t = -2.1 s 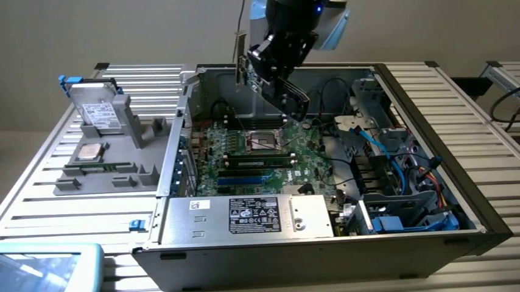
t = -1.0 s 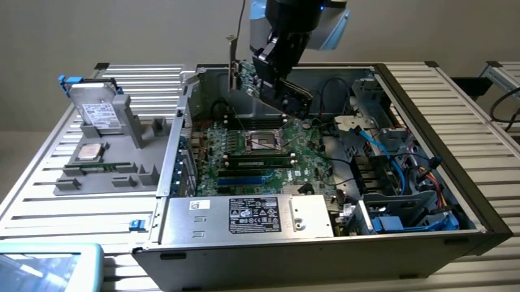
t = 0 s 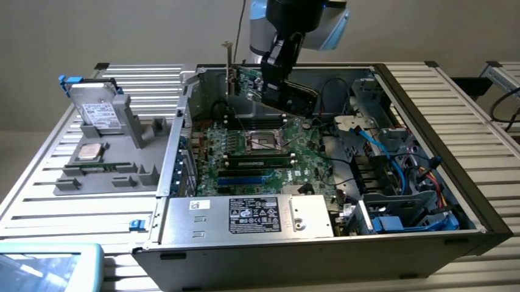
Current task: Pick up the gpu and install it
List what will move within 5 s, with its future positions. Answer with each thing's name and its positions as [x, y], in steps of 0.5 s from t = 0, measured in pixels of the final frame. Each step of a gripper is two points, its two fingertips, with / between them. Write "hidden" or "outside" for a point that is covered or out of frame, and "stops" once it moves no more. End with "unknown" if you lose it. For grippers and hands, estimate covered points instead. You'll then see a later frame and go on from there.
graphics card with black cooler: [272, 91] [273, 92] [274, 93] [275, 94] [276, 96] [278, 98] [278, 98] [277, 99] [274, 100] [272, 102] [269, 105]
gripper: [276, 91]/[273, 96] [279, 91]/[276, 97] [279, 92]/[277, 98] [279, 93]/[278, 99] [281, 94]/[281, 100] [281, 96]/[282, 102] [281, 96]/[282, 103] [281, 96]/[282, 103] [278, 97]/[279, 103] [273, 98]/[274, 104] [268, 100]/[269, 106]

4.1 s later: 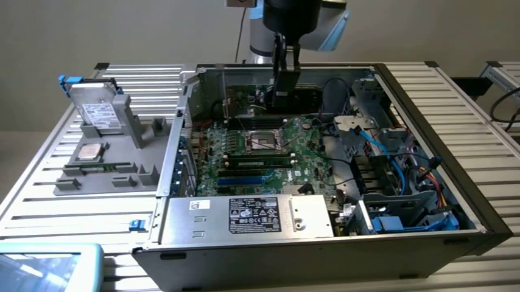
graphics card with black cooler: [274, 100] [271, 103] [268, 106] [265, 109] [262, 112] [260, 117] [257, 122] [255, 127] [252, 132] [251, 137] [251, 142]
gripper: [277, 97]/[278, 104] [272, 98]/[273, 105] [268, 100]/[268, 107] [267, 104]/[267, 111] [267, 110]/[267, 117] [266, 116]/[266, 123] [258, 120]/[259, 127] [257, 125]/[257, 132] [256, 129]/[257, 136] [256, 134]/[257, 141] [256, 138]/[256, 145]

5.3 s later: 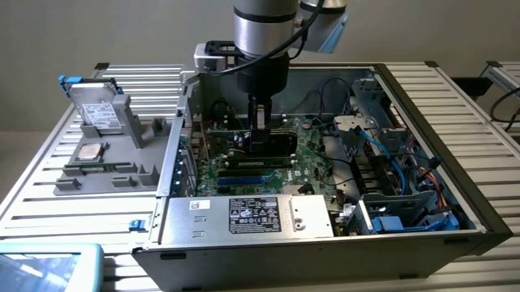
graphics card with black cooler: [250, 145] [250, 147] [250, 148] [250, 148] [250, 149] [249, 151] [247, 154] [244, 157] [242, 161] [238, 163] [237, 164]
gripper: [256, 141]/[256, 148] [256, 144]/[256, 151] [256, 144]/[256, 151] [256, 144]/[256, 151] [256, 144]/[256, 151] [256, 147]/[256, 154] [251, 149]/[252, 156] [250, 153]/[250, 161] [248, 157]/[248, 164] [245, 159]/[246, 167] [245, 161]/[245, 168]

